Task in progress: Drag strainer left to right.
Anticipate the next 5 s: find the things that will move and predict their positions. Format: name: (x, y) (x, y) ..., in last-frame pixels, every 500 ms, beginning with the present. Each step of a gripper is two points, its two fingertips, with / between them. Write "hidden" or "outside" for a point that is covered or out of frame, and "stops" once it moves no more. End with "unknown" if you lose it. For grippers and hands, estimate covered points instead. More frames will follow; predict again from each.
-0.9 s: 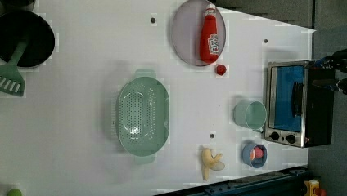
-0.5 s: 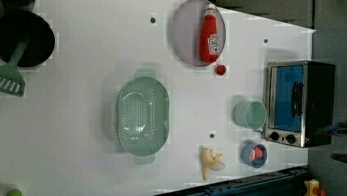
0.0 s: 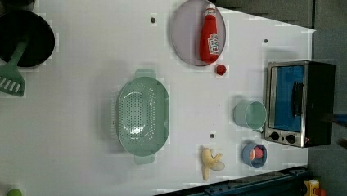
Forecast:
green oval strainer: (143, 116) (143, 116) (143, 116) (143, 116) (144, 117) (147, 117) (161, 114) (180, 111) (198, 110) (213, 112) (224, 111)
black two-finger gripper: (320, 118)/(337, 142) (240, 114)/(256, 139) (174, 111)/(188, 137) (152, 115)/(161, 141) (144, 113)/(150, 139) (151, 105)/(155, 130) (166, 101)/(169, 125) (185, 98)/(186, 121) (200, 98)/(201, 120) (213, 100)/(214, 121) (226, 97)/(227, 118)

